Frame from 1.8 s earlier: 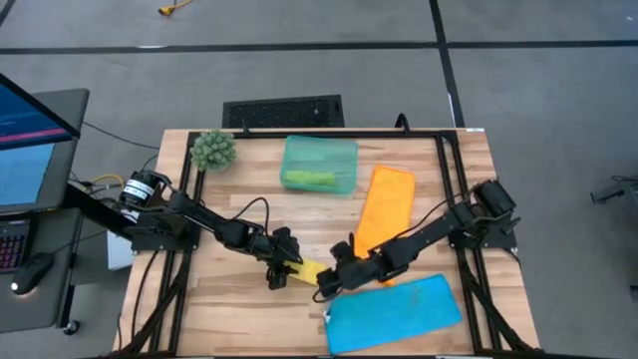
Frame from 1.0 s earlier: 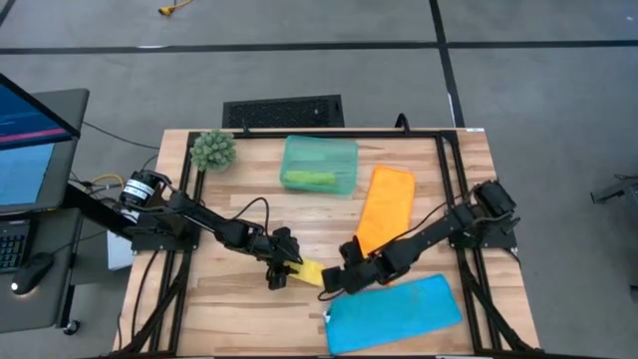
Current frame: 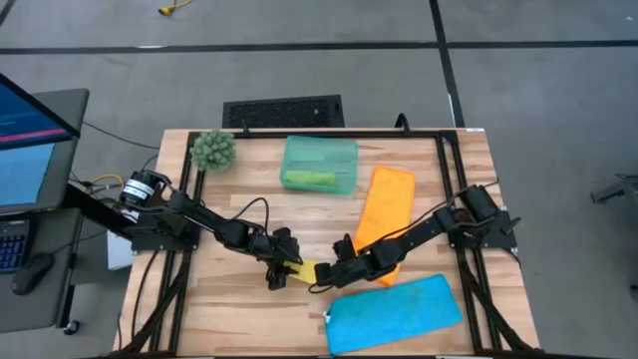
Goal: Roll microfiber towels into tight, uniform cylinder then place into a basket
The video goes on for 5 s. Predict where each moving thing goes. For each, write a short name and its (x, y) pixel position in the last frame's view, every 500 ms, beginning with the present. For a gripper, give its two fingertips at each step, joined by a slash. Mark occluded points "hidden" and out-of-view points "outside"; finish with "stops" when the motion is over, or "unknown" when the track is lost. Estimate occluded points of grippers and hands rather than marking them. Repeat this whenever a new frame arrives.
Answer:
yellow rolled towel: (306, 270) (306, 270) (304, 269) (299, 264) (294, 259) (299, 228) (311, 180) (323, 132) (313, 128) (311, 156) (309, 163)
robot's left gripper: (299, 263)/(298, 273) (299, 263)/(298, 273) (299, 263)/(298, 273) (293, 254)/(292, 264) (276, 236)/(277, 246) (267, 215)/(269, 225) (264, 190)/(269, 199) (261, 145)/(268, 152) (251, 128)/(258, 132) stops
robot's right gripper: (321, 275)/(335, 273) (313, 274)/(326, 271) (314, 273)/(318, 272) (314, 273)/(316, 272) (311, 269)/(312, 268) (309, 234)/(309, 234) (315, 181)/(316, 180) (334, 136)/(335, 136) (325, 131)/(326, 131) (321, 156)/(322, 156) (319, 163)/(319, 163)

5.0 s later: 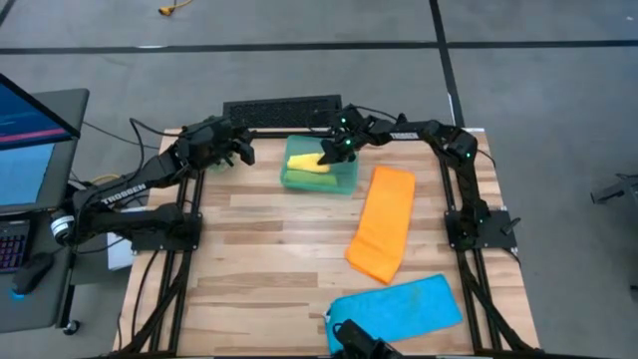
robot's right gripper: (319, 163)/(319, 163) (318, 160)/(320, 161) (317, 154)/(324, 156) (318, 149)/(324, 151) (326, 151)/(332, 151) (321, 156)/(326, 156) (321, 152)/(331, 151) (322, 144)/(333, 145) (352, 140)/(364, 136) (346, 194)/(354, 183) (341, 201)/(351, 193)

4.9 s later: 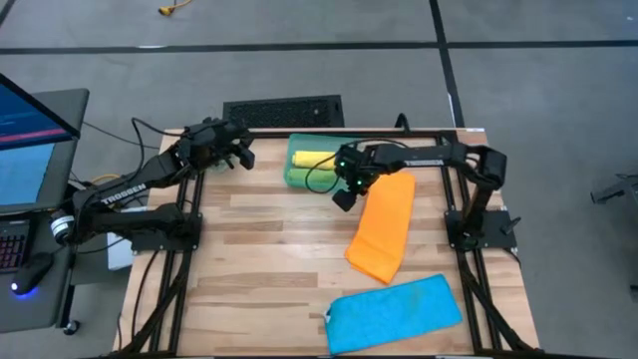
orange towel: (384, 224) (384, 224) (384, 224) (384, 224) (384, 224) (382, 225) (371, 228) (361, 231) stops
robot's left gripper: (248, 128)/(255, 134) (251, 130)/(258, 136) (267, 145)/(272, 153) (292, 177)/(295, 186) (303, 195)/(304, 204) (303, 184)/(306, 192) (304, 186)/(307, 195) (297, 191)/(300, 201) (292, 203)/(294, 213) (316, 218)/(316, 229) (331, 236)/(329, 246)
robot's right gripper: (341, 204)/(350, 195) (343, 185)/(354, 178) (362, 186)/(373, 177) (375, 200)/(387, 192) (370, 221)/(382, 211) (365, 238)/(377, 229) (362, 240)/(375, 232) (338, 247)/(350, 239) (321, 238)/(332, 232) (336, 199)/(347, 196) (339, 191)/(350, 189)

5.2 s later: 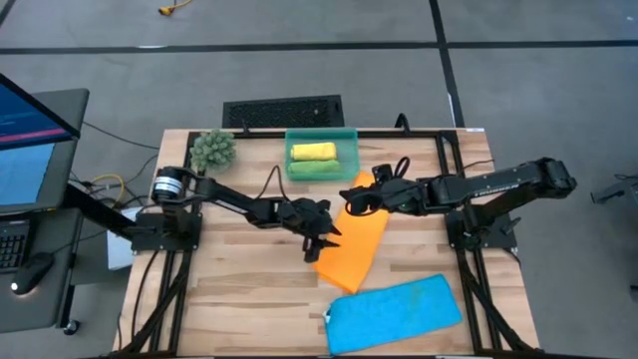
orange towel: (357, 232) (356, 234) (352, 240) (348, 242) (330, 242) (305, 240) (291, 239) stops
robot's left gripper: (342, 235)/(340, 245) (345, 233)/(345, 241) (334, 246)/(336, 254) (329, 256)/(333, 263) (319, 262)/(325, 268) (282, 243)/(290, 248) (279, 235)/(286, 243) (260, 231)/(264, 241) (244, 236)/(249, 246) (249, 257)/(251, 267) (253, 256)/(256, 267)
robot's right gripper: (339, 192)/(350, 190) (345, 200)/(356, 196) (348, 202)/(360, 198) (355, 208)/(367, 202) (365, 213)/(378, 204) (368, 215)/(380, 204) (360, 220)/(369, 207) (333, 254)/(335, 236) (304, 270)/(306, 248) (304, 294)/(302, 273) (309, 305)/(304, 286)

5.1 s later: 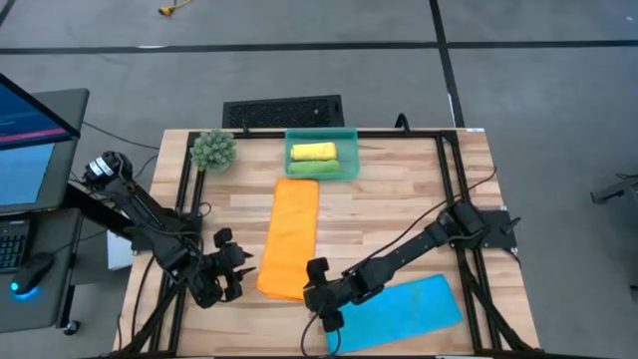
robot's left gripper: (253, 256)/(256, 267) (253, 256)/(256, 266) (254, 254)/(256, 265) (254, 255)/(256, 265) (253, 256)/(256, 267) (256, 259)/(258, 270) (272, 277)/(273, 288) (289, 279)/(289, 290) stops
robot's right gripper: (309, 306)/(304, 287) (307, 299)/(302, 282) (305, 303)/(299, 285) (305, 301)/(302, 287) (305, 294)/(305, 293) (302, 292)/(302, 291) (306, 280)/(307, 280) (306, 280)/(307, 280) (306, 283)/(308, 281) (319, 272)/(321, 270) (324, 276)/(325, 272)

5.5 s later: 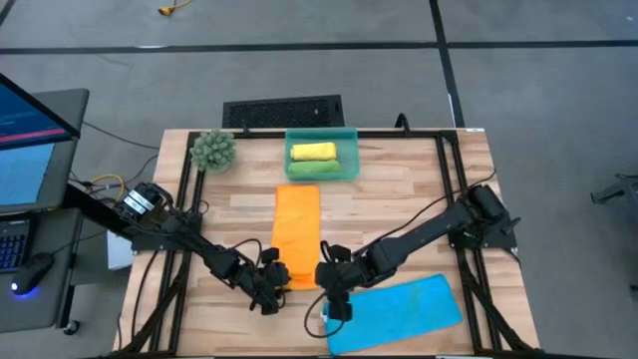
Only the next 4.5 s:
orange towel: (295, 237) (294, 236) (294, 235) (295, 236) (299, 241) (303, 247) (307, 250) (311, 252) stops
robot's right gripper: (323, 295)/(323, 284) (315, 302)/(311, 285) (315, 288)/(312, 273) (311, 280)/(311, 272) (310, 289)/(310, 288) (307, 293)/(307, 292) (304, 295)/(305, 294) (304, 300)/(306, 295) (317, 286)/(319, 280) (319, 295)/(319, 287)

